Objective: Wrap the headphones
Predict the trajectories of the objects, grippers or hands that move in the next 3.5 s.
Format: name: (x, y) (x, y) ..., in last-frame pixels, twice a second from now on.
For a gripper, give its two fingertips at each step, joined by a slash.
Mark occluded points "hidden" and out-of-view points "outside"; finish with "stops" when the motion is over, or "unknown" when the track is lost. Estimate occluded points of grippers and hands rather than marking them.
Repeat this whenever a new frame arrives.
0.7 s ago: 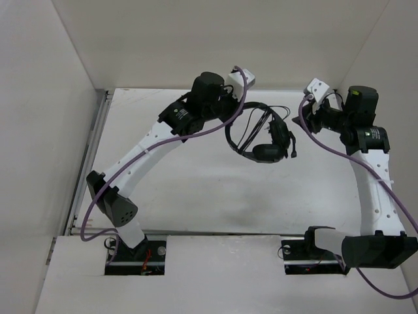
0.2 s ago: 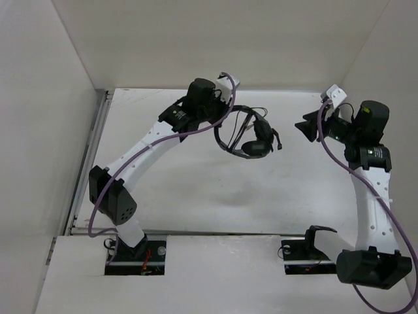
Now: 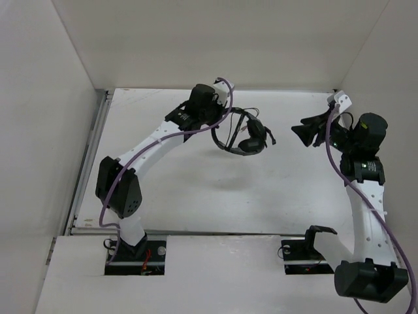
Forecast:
black headphones with cable: (242, 132) (232, 130) (223, 128) stops
robot's left gripper: (219, 115)/(221, 116) (206, 121)/(208, 122) (201, 121)/(203, 121) (195, 119)/(207, 121) (198, 97)/(212, 98) (148, 82)/(173, 83) (117, 105)/(143, 101) (91, 119)/(117, 112)
robot's right gripper: (292, 126)/(301, 120) (301, 125)/(312, 119) (310, 127)/(323, 123) (315, 130)/(328, 126) (314, 143)/(327, 140) (325, 153)/(339, 153) (321, 154)/(345, 157) (331, 155)/(357, 162)

